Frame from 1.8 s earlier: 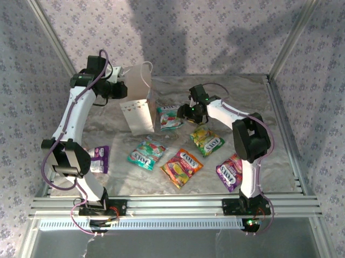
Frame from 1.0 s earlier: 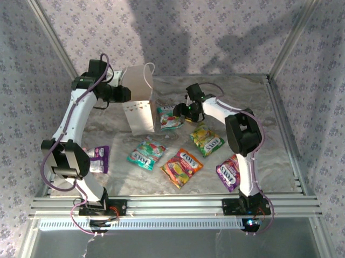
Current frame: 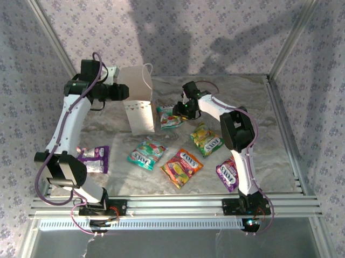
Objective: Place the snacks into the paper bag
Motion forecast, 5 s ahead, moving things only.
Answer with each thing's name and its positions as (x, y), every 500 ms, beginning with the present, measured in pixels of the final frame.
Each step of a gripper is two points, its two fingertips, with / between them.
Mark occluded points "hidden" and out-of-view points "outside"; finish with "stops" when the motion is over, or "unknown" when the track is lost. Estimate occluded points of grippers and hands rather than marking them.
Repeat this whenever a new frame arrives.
teal Fox's candy packet: (170, 117) (172, 116) (177, 114) (184, 105) (187, 93) (185, 82) (182, 73) (178, 65) (166, 59) (154, 58) (146, 57)
robot's left gripper: (119, 94)/(128, 93) (116, 94)/(125, 93) (114, 92)/(124, 91) (111, 89)/(121, 87) (114, 89)/(121, 87) (115, 90)/(121, 88) (121, 90)/(123, 89) (128, 89)/(130, 89) (127, 90)/(130, 89) (124, 94)/(132, 91) (118, 91)/(128, 88)
robot's right gripper: (174, 115)/(181, 117) (177, 116)/(179, 116) (184, 115)/(184, 115) (188, 103)/(189, 103) (193, 91)/(193, 91) (191, 82)/(192, 82) (188, 74)/(188, 74) (185, 69)/(185, 69) (171, 62)/(171, 62) (158, 58)/(158, 58) (153, 57)/(153, 56)

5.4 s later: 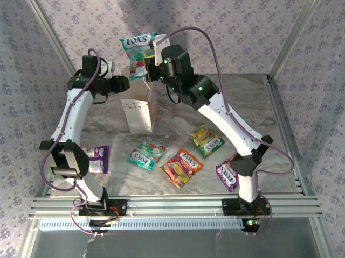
teal Fox's candy packet: (140, 56) (139, 62) (138, 68) (136, 70) (133, 75) (134, 75) hidden (141, 102) stops
robot's left gripper: (118, 88)/(127, 85) (115, 84)/(125, 81) (112, 79)/(118, 77) (109, 84)/(112, 82) (109, 83)/(111, 82) (110, 83)/(112, 82) (110, 83)/(112, 82) (111, 83)/(112, 82) (110, 84)/(113, 82) (116, 86)/(121, 83) (117, 87)/(123, 84)
robot's right gripper: (147, 59)/(148, 59) (145, 60)/(145, 60) (144, 70)/(144, 70) (141, 71)/(141, 71) (138, 75)/(138, 75) (139, 73)/(139, 73) (140, 76)/(143, 75) (140, 79)/(145, 77) (151, 75)/(157, 73) (181, 75)/(192, 74) (204, 87)/(217, 88)

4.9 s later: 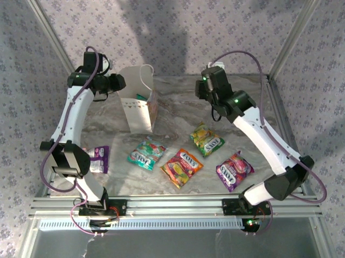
robot's left gripper: (116, 87)/(123, 85) (115, 87)/(122, 85) (115, 88)/(122, 85) (111, 89)/(120, 86) (113, 89)/(121, 87) (119, 86)/(121, 85) (120, 87)/(123, 86) (122, 89)/(123, 88) (123, 93)/(125, 93) stops
robot's right gripper: (201, 84)/(214, 85) (211, 89)/(224, 91) (212, 90)/(225, 92) (213, 91)/(226, 93) (213, 91)/(225, 94) (214, 94)/(227, 96) (217, 102)/(229, 104) (227, 122)/(241, 126) (236, 143)/(250, 152) (234, 160)/(247, 172) (230, 169)/(240, 182)

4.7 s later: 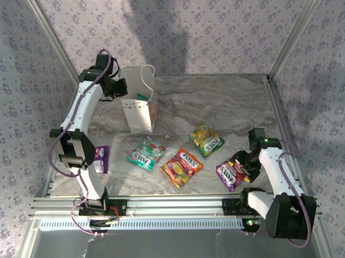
purple Fox's candy packet: (234, 171) (234, 171) (234, 171) (233, 170) (232, 169) (232, 166) (233, 159) (233, 146) (229, 133) (222, 119) (209, 101)
robot's left gripper: (123, 93)/(125, 93) (123, 94)/(125, 93) (123, 94)/(125, 93) (123, 95)/(125, 94) (123, 94)/(125, 94) (123, 95)/(125, 94) (123, 95)/(126, 94) (123, 95)/(125, 94) (120, 92)/(125, 90) (113, 79)/(120, 77) (112, 72)/(121, 69)
robot's right gripper: (232, 165)/(244, 177) (229, 169)/(238, 182) (230, 169)/(240, 183) (229, 170)/(241, 185) (227, 168)/(235, 179) (229, 169)/(232, 174) (232, 164)/(234, 166) (232, 148)/(235, 149) (230, 133)/(233, 134) (224, 122)/(227, 122) (215, 105)/(218, 105)

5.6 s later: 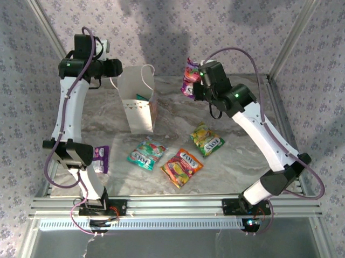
purple Fox's candy packet: (194, 80) (181, 72) (165, 67) (148, 66) (134, 69) (128, 69) (126, 71) (133, 75) (140, 78) (141, 84) (139, 94)
robot's left gripper: (108, 70)/(119, 68) (109, 72)/(119, 72) (101, 81)/(107, 79) (102, 84)/(105, 82) (103, 86)/(106, 84) (102, 87)/(106, 85) stops
robot's right gripper: (198, 87)/(201, 87) (185, 80)/(188, 79) (169, 74)/(172, 73) (152, 73)/(154, 72) (136, 77)/(138, 76) (130, 76)/(132, 75) (126, 77)/(128, 77) (136, 80)/(139, 80) (144, 84)/(146, 84) (140, 85)/(148, 84) (141, 82)/(151, 81)

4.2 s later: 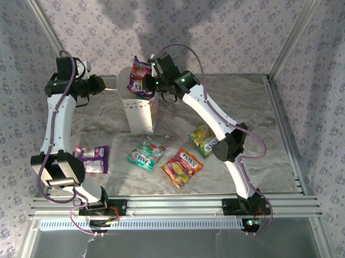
purple Fox's candy packet: (142, 78) (140, 88) (138, 97) (137, 101) stops
robot's left gripper: (100, 87)/(103, 85) (101, 87)/(104, 85) (100, 87)/(104, 85) (106, 88)/(114, 85) (111, 92)/(118, 89) (125, 94)/(126, 93) (128, 98)/(128, 98) (127, 102)/(128, 102) stops
robot's right gripper: (144, 84)/(147, 84) (139, 84)/(149, 83) (144, 80)/(154, 79) (172, 84)/(183, 83) (201, 88)/(214, 89) (216, 97)/(229, 100) (219, 102)/(231, 105) (214, 123)/(227, 128) (214, 138)/(227, 145) (210, 141)/(224, 148) (205, 140)/(220, 149)

